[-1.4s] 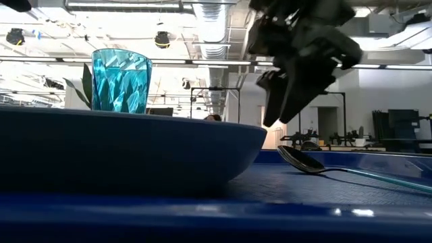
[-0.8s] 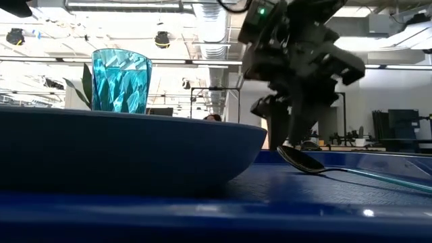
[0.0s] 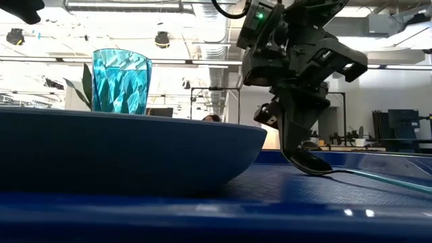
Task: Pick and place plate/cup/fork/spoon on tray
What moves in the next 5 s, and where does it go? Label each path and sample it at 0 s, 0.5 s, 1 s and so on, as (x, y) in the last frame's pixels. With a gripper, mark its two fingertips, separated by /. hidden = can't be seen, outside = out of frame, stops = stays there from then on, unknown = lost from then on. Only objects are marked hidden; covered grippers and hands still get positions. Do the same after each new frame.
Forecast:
spoon with teal handle: (353, 172) (356, 164) (358, 156) (361, 148) (350, 172) (350, 172) (350, 172) (350, 172) (350, 172) (350, 173) (332, 175)
robot's left gripper: (36, 23)/(38, 12) (36, 23)/(37, 12) (36, 23)/(37, 13) (36, 23)/(38, 12) (36, 23)/(37, 12) (37, 24)/(38, 15) (50, 24)/(52, 15) (55, 25)/(58, 17) (53, 31)/(57, 24) (54, 32)/(58, 26) (56, 34)/(60, 28)
robot's right gripper: (285, 150)/(283, 151) (296, 158)/(295, 158) (288, 157)/(287, 158) (288, 157)/(287, 158) (279, 142)/(277, 146) (325, 127)/(321, 131) (358, 156)/(357, 156) (278, 115)/(262, 121) (283, 130)/(264, 137) (284, 150)/(268, 156) (271, 147)/(269, 148)

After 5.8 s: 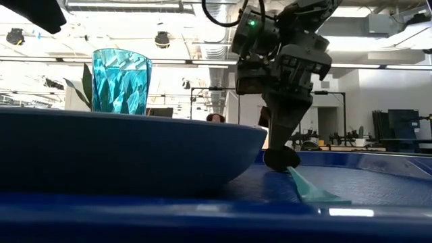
spoon with teal handle: (302, 181) (337, 175) (341, 167) (331, 178) stops
robot's left gripper: (58, 33)/(62, 27) (59, 33)/(63, 28) (59, 33)/(63, 28) (59, 33)/(63, 28) (59, 33)/(63, 28) (61, 32)/(65, 27) (71, 35)/(76, 30) (86, 40)/(91, 36) (84, 41)/(89, 38) stops
robot's right gripper: (273, 152)/(273, 152) (286, 155)/(284, 156) (285, 155)/(283, 157) (279, 144)/(277, 146) (281, 144)/(279, 147) (287, 139)/(281, 146) (277, 94)/(278, 96) (281, 121)/(292, 123) (290, 153)/(299, 152) (310, 136)/(317, 132) (318, 150)/(329, 148)

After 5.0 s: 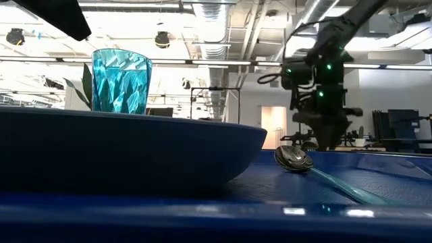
iridescent metal fork: hidden hidden (329, 141) (329, 116) (328, 88) (324, 78) (319, 79) (320, 80) (318, 79) (317, 78) (313, 82)
robot's left gripper: (83, 41)/(87, 38) (87, 44)/(91, 42) (123, 34)/(130, 31) (189, 15)/(198, 8) (233, 40)/(246, 22) (260, 52)/(272, 33) (264, 62)/(277, 42) (265, 68)/(275, 55) (268, 65)/(275, 56) (271, 61)/(271, 61) (260, 73)/(260, 73)
robot's right gripper: (320, 148)/(329, 146) (320, 161)/(326, 160) (320, 140)/(321, 140) (317, 78)/(317, 79) (317, 68)/(317, 68) (309, 75)/(309, 75) (304, 76)/(304, 76) (304, 76)/(304, 76) (304, 76)/(304, 76) (303, 76)/(304, 76) (329, 31)/(328, 37)

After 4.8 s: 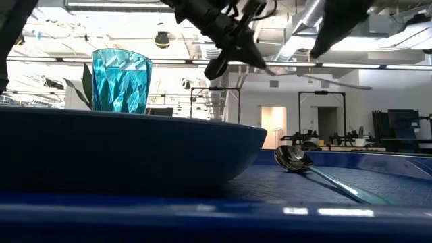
spoon with teal handle: (329, 178) (329, 178) (331, 179) (333, 180) (333, 180) (337, 182) (345, 186) stops
iridescent metal fork: (316, 77) (308, 91) (344, 107) (379, 122) (378, 117) (379, 121) (378, 146) (374, 150) (371, 156) (372, 173) (372, 173)
robot's left gripper: (266, 66)/(266, 66) (261, 70)/(261, 70) (297, 39)/(297, 39) (328, 76)/(328, 76) (332, 80)/(332, 80) (336, 93)/(336, 93) (325, 119)/(325, 119) (320, 130)/(321, 130) (330, 132)/(331, 128) (309, 99)/(311, 92) outside
robot's right gripper: (310, 56)/(311, 57) (423, 6)/(412, 22) outside outside outside outside outside outside outside (431, 1)/(420, 14) (331, 25)/(321, 38)

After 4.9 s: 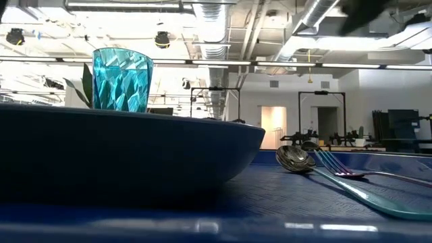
robot's right gripper: (350, 23)/(341, 35) (335, 113)/(318, 122) (325, 143)/(309, 153) (326, 145)/(314, 151) (324, 149)/(317, 153) (323, 155)/(322, 155) (328, 157)/(327, 158) (330, 145)/(327, 147) (329, 125)/(325, 128) outside outside

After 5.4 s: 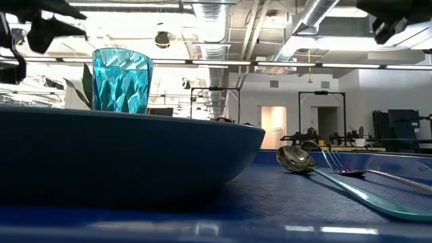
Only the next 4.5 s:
robot's left gripper: (87, 30)/(86, 17) (82, 48)/(82, 40) (76, 56)/(75, 55) (72, 58)/(72, 57) (54, 62)/(53, 60) (19, 64)/(18, 63) stops
robot's right gripper: outside/(357, 1) (363, 1)/(360, 6) (345, 50)/(342, 54) (339, 59)/(337, 62) stops

